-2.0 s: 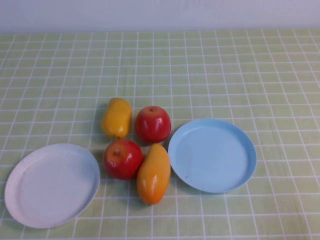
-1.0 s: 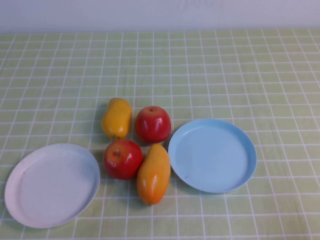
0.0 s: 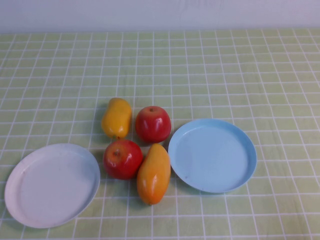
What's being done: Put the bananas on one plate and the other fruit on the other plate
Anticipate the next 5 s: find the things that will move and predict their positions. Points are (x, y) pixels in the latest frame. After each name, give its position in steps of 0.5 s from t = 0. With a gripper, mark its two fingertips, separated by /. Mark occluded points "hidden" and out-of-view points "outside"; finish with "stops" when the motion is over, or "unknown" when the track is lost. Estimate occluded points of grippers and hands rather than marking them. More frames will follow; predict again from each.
robot's left gripper: outside outside outside (20, 197)/(20, 197) (65, 174)/(65, 174) (110, 163)/(110, 163) (108, 159)/(130, 177) (102, 145)/(130, 161) (105, 144)/(134, 159) (111, 146)/(139, 160) (113, 147)/(141, 161)

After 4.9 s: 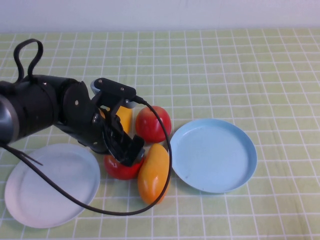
red apple with yellow patch: (123, 160) (124, 160) (115, 161) (31, 174) (39, 170) (41, 170) stops
orange mango: (154, 175) (155, 175) (153, 174) (137, 172) (144, 173) (147, 173) stops
robot's left gripper: (113, 147)/(141, 160) (112, 150)/(139, 164) (106, 151)/(129, 164) (17, 162)/(49, 170) (20, 155)/(53, 165) (13, 142)/(49, 151) (86, 112)/(119, 123) (129, 103)/(157, 114) (149, 99)/(174, 110) (143, 113)/(168, 124) (146, 115)/(167, 124)

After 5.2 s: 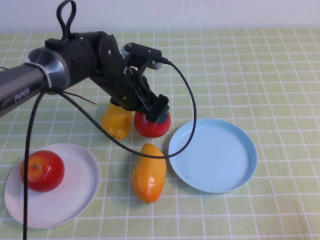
red apple with yellow patch: (42, 171) (42, 171) (42, 172) (35, 170) stops
red apple: (152, 119) (91, 130) (75, 184) (70, 187) (68, 193) (67, 194) (68, 194) (66, 196) (64, 197) (65, 196) (68, 194)
robot's left gripper: (144, 109)/(166, 119) (81, 115)/(109, 128) (64, 169)/(91, 184) (57, 169)/(87, 185) (38, 153)/(73, 167) (23, 182)/(24, 182) (6, 173)/(6, 174) outside outside outside outside

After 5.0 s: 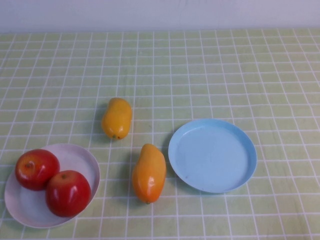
orange mango: (149, 173) (149, 173) (149, 173) (149, 173) (149, 173) (149, 173) (149, 173) (160, 156) (178, 127) (201, 147) (200, 159)
robot's right gripper: outside outside outside outside (218, 140)/(218, 140) (126, 173)/(154, 170) (129, 176)/(163, 173) (134, 178)/(162, 175) (145, 138)/(175, 133) (192, 149)/(221, 146) (180, 157)/(213, 153)

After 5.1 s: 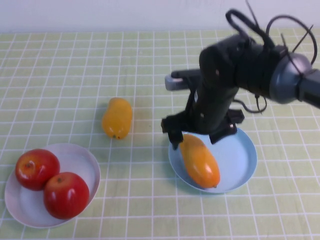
orange mango: (199, 161) (192, 164) (191, 164) (191, 164) (191, 164) (191, 163) (191, 162) (191, 161) stops
yellow mango: (117, 119) (117, 119) (114, 118) (127, 101) (140, 84) (159, 86) (186, 117) (212, 147) (225, 158) (227, 155) (228, 153)
robot's right gripper: (175, 146)/(209, 142) (114, 111)/(148, 111) (99, 112)/(129, 111) (102, 120)/(131, 119) (117, 116)/(141, 111) (150, 90)/(178, 81) (217, 158)/(243, 151) (208, 162)/(237, 155) (236, 164)/(258, 158) (269, 152)/(269, 152) outside

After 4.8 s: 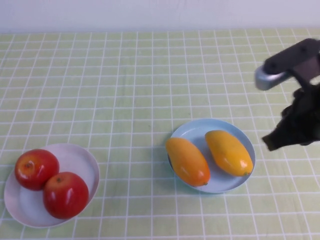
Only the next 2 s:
robot's right gripper: (284, 130)/(284, 130) outside outside outside outside

